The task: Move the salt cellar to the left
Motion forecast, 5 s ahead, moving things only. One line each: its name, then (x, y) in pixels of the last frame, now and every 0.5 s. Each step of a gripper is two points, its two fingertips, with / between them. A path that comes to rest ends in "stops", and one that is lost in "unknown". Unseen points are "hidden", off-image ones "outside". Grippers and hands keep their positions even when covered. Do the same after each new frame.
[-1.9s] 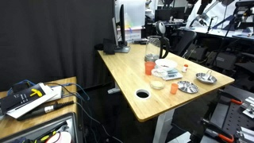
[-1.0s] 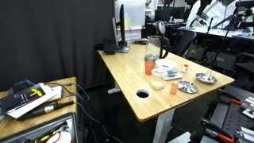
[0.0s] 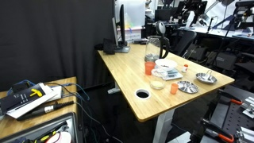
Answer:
gripper: (193, 23)/(180, 24) (194, 25)/(181, 26) (201, 37)/(187, 38) (203, 41)/(188, 43) (202, 42)/(188, 43) (198, 48)/(184, 50) (199, 53)/(185, 55) (198, 53)/(185, 55) (193, 61)/(180, 62) (192, 63)/(180, 63) (191, 65)/(179, 66)

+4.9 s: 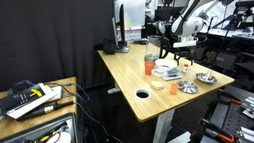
white salt cellar with red cap: (185, 68) (185, 68) (185, 68) (185, 68) (185, 68) (185, 68) (185, 68) (186, 60) (186, 56) (185, 54) (184, 54)
gripper: (192, 65)/(179, 65) (191, 67)/(179, 67) (193, 68)/(181, 68) (193, 67)/(181, 67) (190, 68)/(180, 68) (187, 70)/(183, 70) (187, 69)/(183, 69) (188, 62)/(184, 62) (192, 58)/(187, 58) (188, 55)/(183, 56) (188, 56)/(183, 56)

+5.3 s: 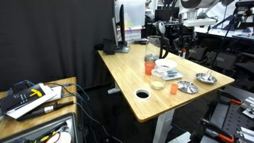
white salt cellar with red cap: (183, 54) (170, 55) (157, 56) (149, 56) (145, 56) (143, 60) (142, 68) (143, 76) (144, 78) stops
gripper: (186, 56)/(182, 56) (173, 53)/(168, 54) (161, 54)/(157, 56) (153, 58)/(150, 59) (153, 58)/(149, 59) (143, 61)/(140, 62) (143, 69)/(139, 71) (147, 77)/(144, 79) (148, 80)/(144, 81) (148, 79)/(145, 80) (147, 80)/(143, 82)

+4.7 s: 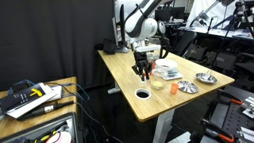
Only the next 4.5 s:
white salt cellar with red cap: (144, 79) (143, 79) (149, 86) stops
gripper: (148, 80)/(144, 81) (146, 80)/(142, 81) (149, 78)/(139, 81) (149, 75)/(137, 79) (145, 59)/(132, 61) (148, 58)/(135, 59) stops

